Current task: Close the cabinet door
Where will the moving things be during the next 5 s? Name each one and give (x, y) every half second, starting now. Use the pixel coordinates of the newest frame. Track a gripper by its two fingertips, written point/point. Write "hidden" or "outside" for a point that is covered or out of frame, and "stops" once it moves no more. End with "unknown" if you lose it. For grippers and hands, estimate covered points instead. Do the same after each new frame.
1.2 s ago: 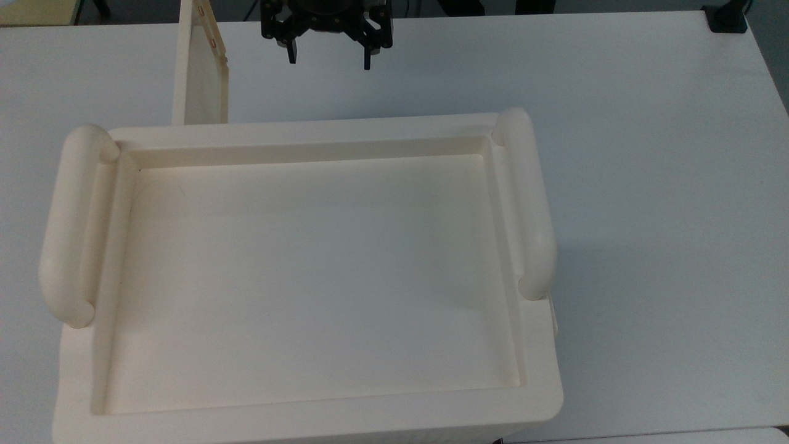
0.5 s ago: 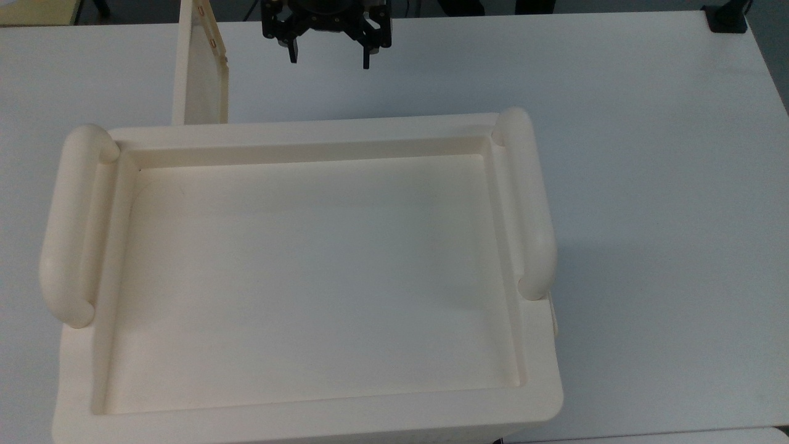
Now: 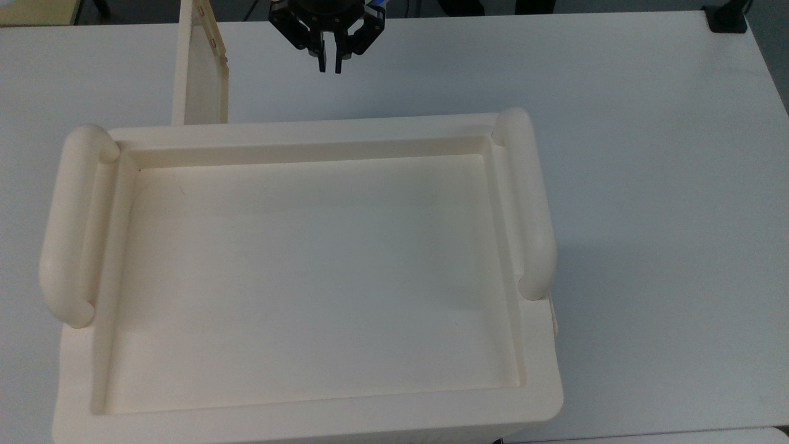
cream cabinet door: (202, 85) (202, 85) (202, 85) (202, 85) (202, 85) (213, 87) (285, 116) hidden hidden hidden hidden
gripper: (324, 68)/(339, 69) (331, 68)/(332, 68) (313, 16)/(314, 16) outside outside (150, 2)/(151, 2) (274, 18)/(274, 18) (319, 101)/(320, 101) (323, 145)/(323, 145) (324, 165)/(325, 165) (325, 169)/(325, 169)

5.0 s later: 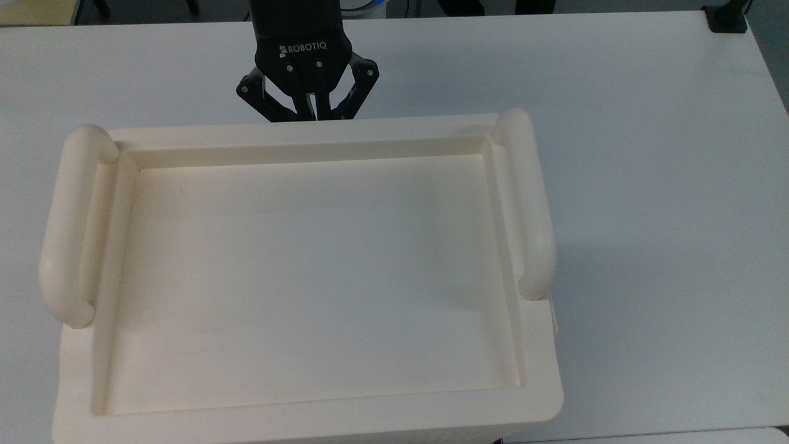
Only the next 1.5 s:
gripper: (325, 169)/(325, 169) (326, 139)/(327, 139) (314, 79)/(318, 79) (292, 64)/(349, 64)

